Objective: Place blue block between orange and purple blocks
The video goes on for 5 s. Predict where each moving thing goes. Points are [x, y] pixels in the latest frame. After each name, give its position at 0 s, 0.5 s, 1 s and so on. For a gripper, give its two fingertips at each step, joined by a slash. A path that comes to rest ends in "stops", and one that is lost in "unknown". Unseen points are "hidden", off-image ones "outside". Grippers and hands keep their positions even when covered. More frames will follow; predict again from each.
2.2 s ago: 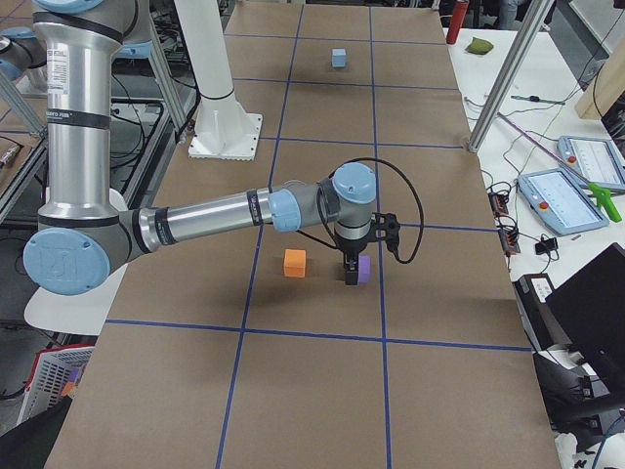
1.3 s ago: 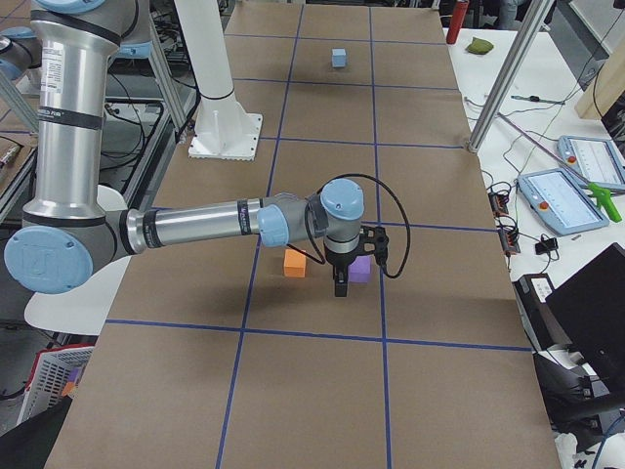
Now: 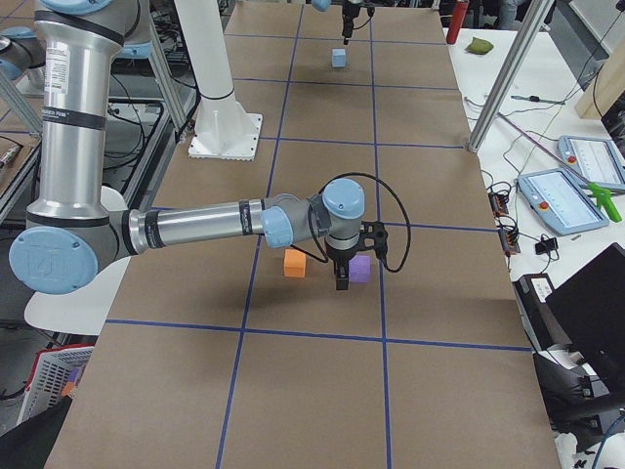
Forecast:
light blue block: [339, 58] [339, 58] [339, 58] [339, 58] [339, 58] [341, 66] [343, 75] [345, 83] [339, 120] [336, 141] [334, 148]
robot's left gripper: [339, 42]/[340, 50] [333, 52]/[335, 61] [334, 52]/[334, 62] [335, 53]/[336, 63] [333, 55]/[334, 66] [332, 59]/[332, 69] [339, 65]/[339, 71] [337, 92]/[336, 98] [332, 130]/[330, 138] [328, 151]/[326, 159] [327, 152]/[325, 162]

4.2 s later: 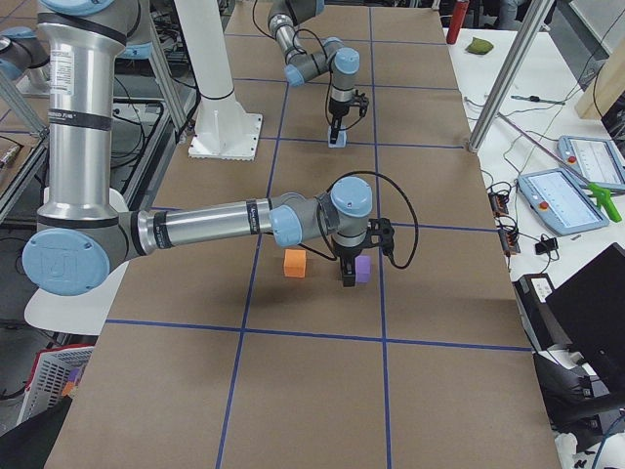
light blue block: [337, 137] [335, 144] [333, 151] [332, 154] hidden hidden hidden [332, 154] [332, 154] [332, 154] [335, 166]
robot's left gripper: [331, 144]/[329, 152] [328, 152]/[326, 161] [328, 149]/[325, 162] [338, 131]/[336, 144] [344, 88]/[343, 98] [346, 71]/[345, 80] stops
robot's right gripper: [344, 252]/[347, 281] [343, 250]/[347, 279] [343, 246]/[347, 275] [352, 222]/[354, 249] [347, 187]/[348, 211] [333, 152]/[331, 172] [330, 140]/[327, 158] [332, 141]/[330, 159] [334, 144]/[331, 161] [333, 149]/[331, 164] [333, 153]/[332, 164]

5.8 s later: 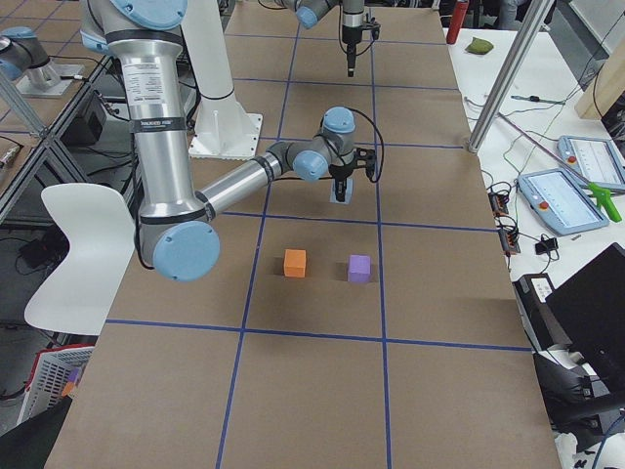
light blue block: [341, 191] [334, 225] [327, 260] stops
robot's right gripper: [342, 185]/[341, 198] [330, 240]/[330, 255] [327, 263]/[327, 278] [329, 264]/[329, 280] [328, 260]/[328, 275] stops

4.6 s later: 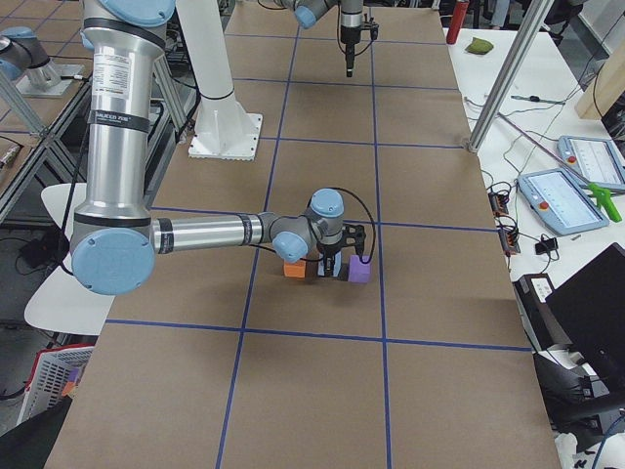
robot's left gripper: [345, 71]/[345, 81] [345, 71]/[345, 81] [345, 71]/[345, 81] [345, 70]/[345, 80] [346, 66]/[346, 75] [347, 36]/[345, 45] [357, 3]/[352, 10] outside outside stops
robot's right gripper: [330, 259]/[329, 274] [330, 260]/[329, 275] [330, 260]/[329, 276] [331, 252]/[330, 276] [337, 248]/[337, 274] [349, 266]/[351, 297] [366, 271]/[371, 306] [369, 266]/[375, 302] [365, 266]/[372, 301] [359, 267]/[365, 301] [356, 266]/[362, 300]

